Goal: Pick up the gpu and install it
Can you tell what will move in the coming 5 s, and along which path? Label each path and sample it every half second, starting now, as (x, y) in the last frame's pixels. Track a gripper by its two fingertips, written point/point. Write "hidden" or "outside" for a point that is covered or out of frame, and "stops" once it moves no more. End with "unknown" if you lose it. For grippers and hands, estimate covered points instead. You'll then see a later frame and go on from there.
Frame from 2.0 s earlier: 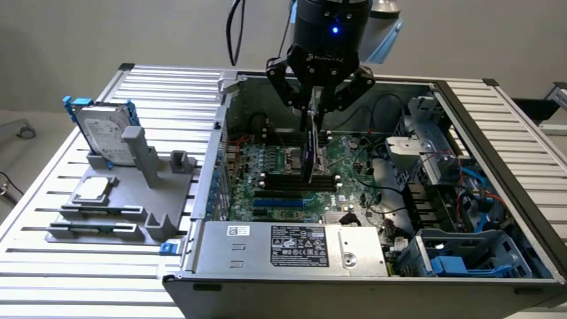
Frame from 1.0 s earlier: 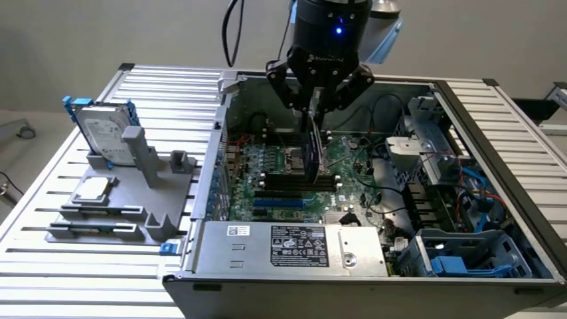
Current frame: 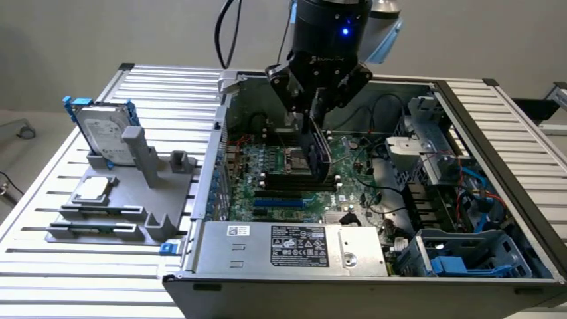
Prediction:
gripper: (313, 127)/(302, 128) (313, 127)/(303, 129) (313, 127)/(303, 130) (313, 127)/(303, 131) (312, 128)/(304, 131) (312, 128)/(305, 132) (312, 128)/(305, 133) (312, 129)/(306, 135) (311, 132)/(306, 138) (311, 134)/(307, 140) (310, 137)/(307, 143)

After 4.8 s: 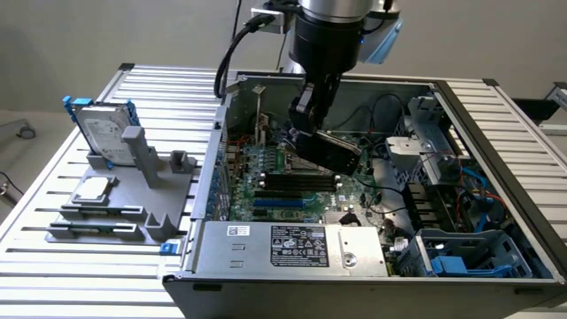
graphics card: (307, 144) (307, 145) (307, 147) (307, 149) (306, 151) (303, 153) (299, 156) (296, 159) (293, 162) (290, 165) (287, 168)
gripper: (311, 136)/(307, 142) (310, 138)/(307, 145) (309, 140)/(308, 147) (309, 142)/(308, 149) (308, 144)/(308, 151) (305, 147)/(305, 154) (294, 150)/(295, 157) (292, 154)/(293, 162) (291, 158)/(292, 166) stops

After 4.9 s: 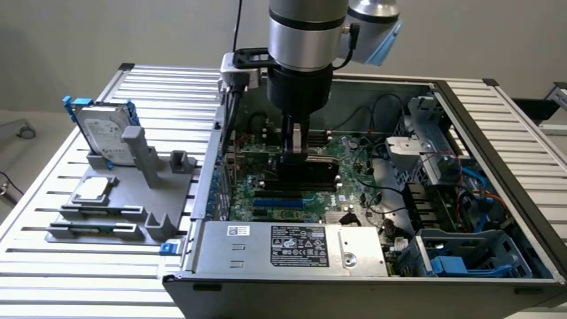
graphics card: (287, 167) (285, 170) (282, 173) (280, 176) (278, 178) (276, 181) (275, 183) stops
gripper: (289, 160)/(289, 167) (288, 160)/(288, 168) (283, 164)/(283, 172) (282, 168)/(282, 175) (281, 171)/(281, 179) (280, 175)/(280, 182) (280, 176)/(280, 184) (279, 178)/(279, 185) stops

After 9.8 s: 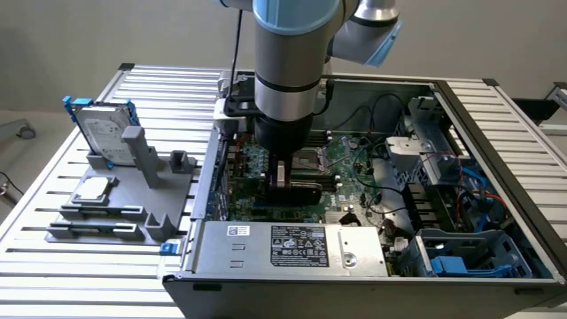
gripper: (276, 184)/(276, 192) (276, 182)/(277, 194) (276, 178)/(276, 192) (276, 171)/(276, 186) (276, 165)/(276, 179) (276, 169)/(276, 173) (276, 171)/(276, 171) stops

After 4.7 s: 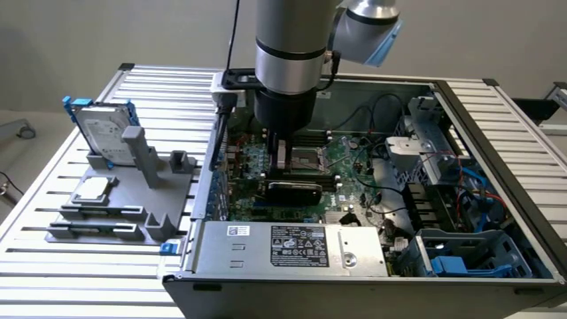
gripper: (276, 173)/(276, 173) (275, 175)/(275, 175) (274, 176)/(274, 176) (274, 177)/(274, 177) (274, 178)/(274, 178) (274, 179)/(274, 180) (274, 179)/(274, 179) (274, 173)/(274, 173) (267, 172)/(267, 172) (259, 170)/(259, 171) (251, 169)/(251, 169)

